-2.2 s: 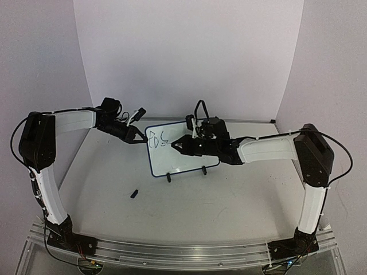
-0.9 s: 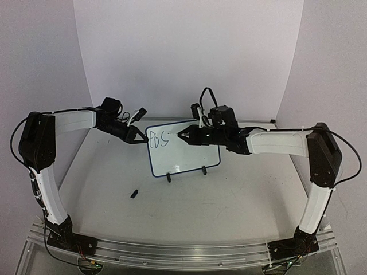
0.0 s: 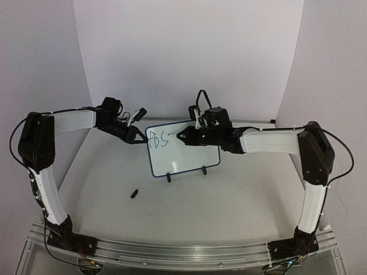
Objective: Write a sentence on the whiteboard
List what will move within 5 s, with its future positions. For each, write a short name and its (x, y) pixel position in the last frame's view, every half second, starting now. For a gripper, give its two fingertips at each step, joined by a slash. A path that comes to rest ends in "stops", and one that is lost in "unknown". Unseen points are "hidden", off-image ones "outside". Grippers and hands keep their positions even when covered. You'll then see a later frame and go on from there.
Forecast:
white marker pen: (178, 135) (178, 144) (177, 137) (176, 131) (176, 133) (177, 134) (178, 137) (179, 138) (180, 137) stops
right gripper: (177, 137)/(177, 134) (177, 146)/(177, 143) (175, 139)/(176, 136) (174, 133)/(175, 130) (175, 135)/(175, 132) (176, 136)/(176, 133) (177, 139)/(177, 136) (178, 140)/(179, 137) (180, 139)/(180, 136) stops

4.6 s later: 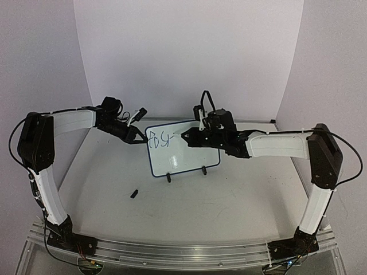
white marker pen: (182, 135) (182, 137) (181, 139) (181, 140) (182, 138) (183, 136) (185, 139) (186, 145) (185, 138) (184, 132) (186, 131)
right gripper: (181, 137)/(182, 134) (181, 139)/(181, 136) (180, 141)/(181, 138) (180, 142)/(181, 139) (181, 140)/(182, 137) (183, 138)/(183, 135) (184, 141)/(184, 138) (186, 147)/(186, 144) (185, 140)/(185, 137) (183, 134)/(184, 131) (185, 133)/(186, 130)

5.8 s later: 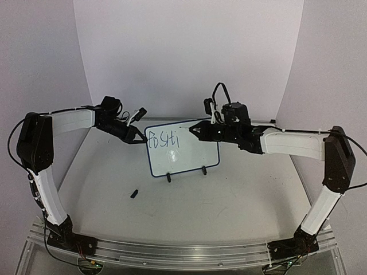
white marker pen: (190, 129) (195, 134) (190, 136) (188, 136) (188, 140) (189, 142) (191, 134) (192, 132) (192, 135) (192, 142) (193, 137)
right gripper: (189, 131)/(189, 128) (194, 136)/(194, 133) (189, 137)/(189, 135) (187, 137)/(187, 135) (187, 141)/(188, 139) (188, 143)/(189, 140) (190, 135)/(190, 133) (192, 134)/(192, 131) (191, 137)/(192, 134) (192, 144)/(192, 141) (192, 138)/(192, 135)

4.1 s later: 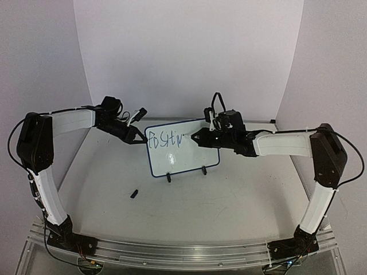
white marker pen: (192, 136) (193, 144) (193, 133) (192, 133) (192, 133) (194, 135) (194, 138) (194, 137) (196, 135) stops
right gripper: (191, 138)/(192, 135) (192, 146)/(193, 143) (192, 135)/(192, 132) (191, 135)/(191, 132) (191, 135)/(191, 132) (193, 137)/(193, 134) (193, 139)/(193, 137) (193, 139)/(194, 136) (195, 136)/(196, 133) stops

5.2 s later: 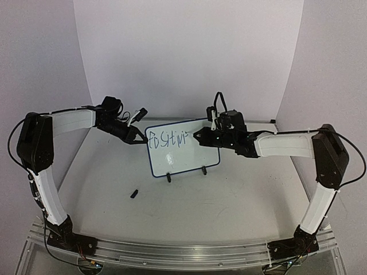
white marker pen: (194, 134) (196, 146) (200, 134) (202, 133) (203, 135) (201, 137) (201, 140) (202, 138) (203, 134) (202, 135) (202, 142)
right gripper: (193, 136)/(193, 133) (195, 147)/(195, 144) (199, 136)/(199, 133) (201, 135)/(201, 132) (202, 137)/(203, 134) (200, 139)/(200, 136) (200, 142)/(200, 139) (202, 139)/(202, 136) (202, 136)/(202, 133) (201, 136)/(202, 133) (202, 143)/(202, 140)

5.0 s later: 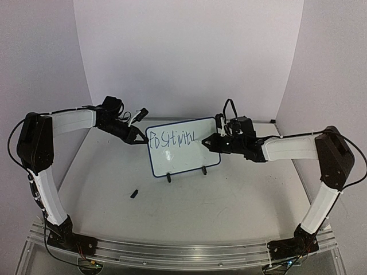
white marker pen: (202, 142) (199, 148) (203, 139) (209, 133) (184, 151) (167, 161) (166, 162) (167, 168) (167, 169) (168, 163) (172, 168)
right gripper: (202, 143)/(202, 140) (198, 150)/(198, 147) (202, 141)/(202, 138) (208, 136)/(208, 133) (182, 153)/(183, 150) (166, 162)/(165, 160) (165, 164)/(164, 161) (167, 169)/(166, 166) (167, 170)/(167, 167) (168, 165)/(168, 162) (171, 170)/(171, 167)

